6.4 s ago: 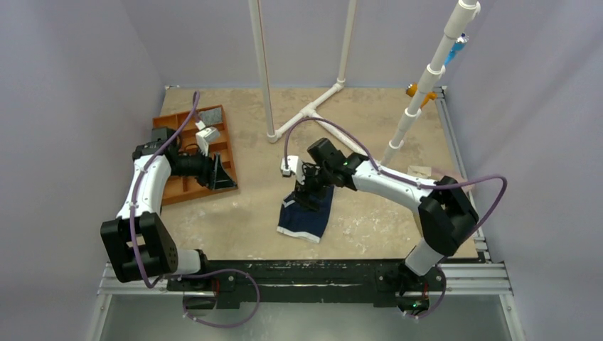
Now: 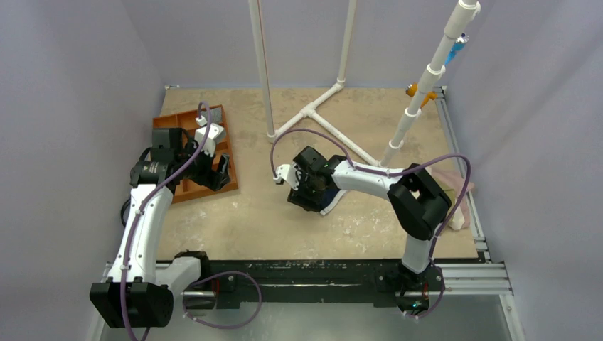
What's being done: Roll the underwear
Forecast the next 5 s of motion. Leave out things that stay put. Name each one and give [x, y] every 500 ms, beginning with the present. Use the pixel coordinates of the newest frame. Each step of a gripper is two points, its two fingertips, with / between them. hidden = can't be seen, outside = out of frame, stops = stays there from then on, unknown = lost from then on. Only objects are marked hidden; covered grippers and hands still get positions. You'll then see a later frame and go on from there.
robot's left gripper: [210, 168]/[230, 179] [209, 169]/[229, 179] [207, 167]/[228, 178] [207, 167]/[228, 177] [208, 167]/[228, 177] [216, 172]/[235, 183] [259, 185]/[268, 206] [299, 198]/[298, 222] [319, 201]/[316, 225] [325, 207]/[325, 213] [324, 214]/[324, 215]
robot's right gripper: [306, 209]/[310, 194] [317, 217]/[318, 209] [329, 222]/[330, 201] [338, 229]/[340, 210] [340, 224]/[341, 211] [340, 217]/[340, 215] [339, 211]/[340, 209] [340, 215]/[340, 213] [342, 216]/[342, 215] [342, 216]/[343, 215] [342, 218]/[344, 208]

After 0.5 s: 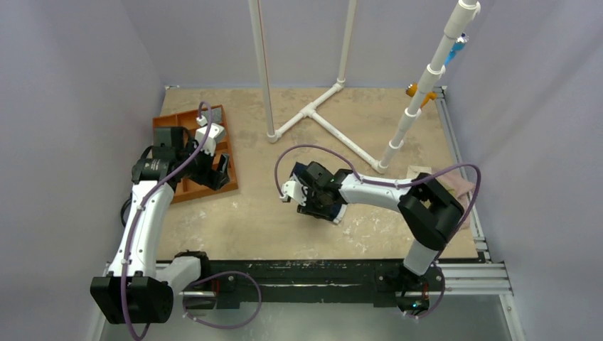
navy underwear with white trim: [318, 193] [320, 194] [320, 194] [320, 194] [320, 194] [319, 193] [320, 194] [323, 196] [324, 198] [325, 204] [325, 208]
robot's left gripper: [209, 169]/[229, 179] [207, 167]/[228, 178] [207, 167]/[228, 177] [208, 167]/[228, 177] [216, 172]/[235, 183] [260, 185]/[268, 206] [299, 198]/[298, 222] [319, 201]/[316, 225] [325, 207]/[325, 213] [324, 214]/[324, 215] [322, 217]/[322, 218]
robot's right gripper: [317, 217]/[318, 209] [329, 222]/[330, 201] [338, 229]/[340, 210] [340, 224]/[341, 211] [340, 217]/[340, 215] [339, 211]/[340, 209] [340, 215]/[340, 213] [342, 216]/[342, 215] [342, 216]/[343, 215] [342, 218]/[344, 208] [343, 222]/[344, 211]

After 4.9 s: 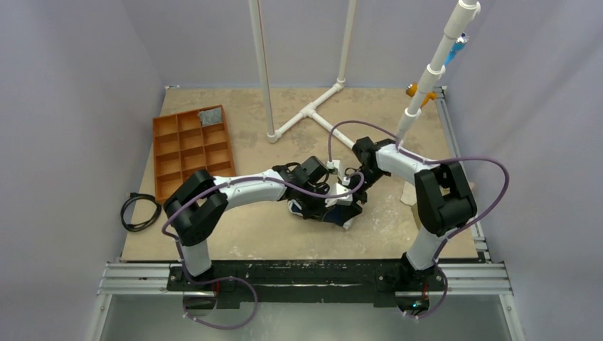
robot's left gripper: [322, 219]/[322, 220] [323, 215]/[323, 216] [325, 213]/[325, 214] [327, 211]/[327, 212] [323, 206]/[323, 207] [322, 206]/[323, 207] [322, 208]/[323, 209] [323, 207]/[323, 208] [320, 214]/[321, 219] [315, 208]/[318, 221] [314, 205]/[318, 219]
robot's right gripper: [343, 220]/[344, 209] [342, 218]/[343, 208] [342, 217]/[343, 206] [343, 216]/[344, 206] [346, 214]/[348, 205] [343, 212]/[346, 204] stops

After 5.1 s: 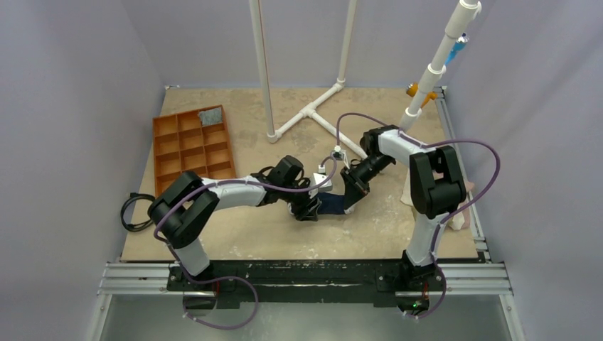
robot's right gripper: [344, 207]/[344, 207] [347, 206]/[347, 205] [348, 204]/[349, 204] [347, 203]/[349, 201] [346, 203]/[348, 201] [345, 202]/[349, 199] [345, 203]/[350, 199] [344, 199]/[352, 193] [345, 189]/[352, 182] [340, 196]/[344, 191] [340, 201]/[344, 198]

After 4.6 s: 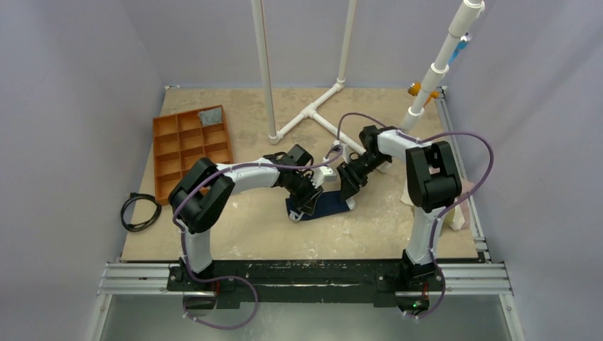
navy underwear with white trim: [320, 204] [320, 204] [320, 203] [320, 203] [320, 203] [320, 203] [320, 203] [320, 203] [315, 198] [319, 185] [327, 175]
robot's left gripper: [311, 210]/[313, 213] [306, 209]/[309, 214] [309, 206]/[310, 212] [320, 206]/[323, 208] [315, 205]/[318, 207] [313, 207]/[316, 209] [306, 202]/[309, 206] [250, 184]/[258, 197] [227, 180]/[243, 196] [223, 175]/[240, 192] [223, 170]/[241, 186]
robot's right gripper: [340, 200]/[344, 196] [340, 201]/[344, 198] [339, 198]/[344, 194] [338, 195]/[342, 189] [339, 196]/[344, 191] [339, 195]/[345, 189] [339, 188]/[344, 178] [310, 210]/[311, 196] [291, 214]/[293, 201] [301, 174]/[313, 164] [314, 151]/[329, 135]

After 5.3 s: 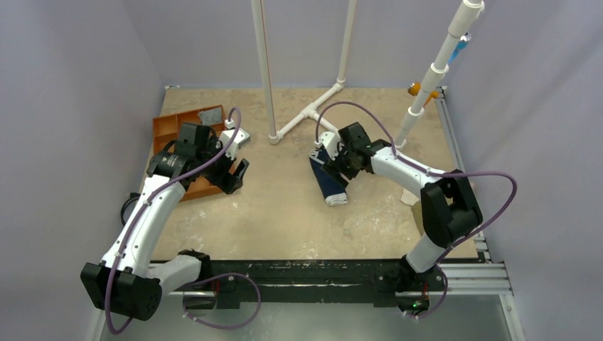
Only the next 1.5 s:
navy underwear with white trim: [328, 177] [327, 180] [320, 199] [318, 201]
robot's left gripper: [223, 168]/[242, 184] [224, 169]/[242, 184] [221, 166]/[240, 181] [238, 163]/[255, 182]
robot's right gripper: [338, 182]/[349, 165] [344, 192]/[354, 175] [327, 215]/[333, 195] [331, 202]/[340, 179]

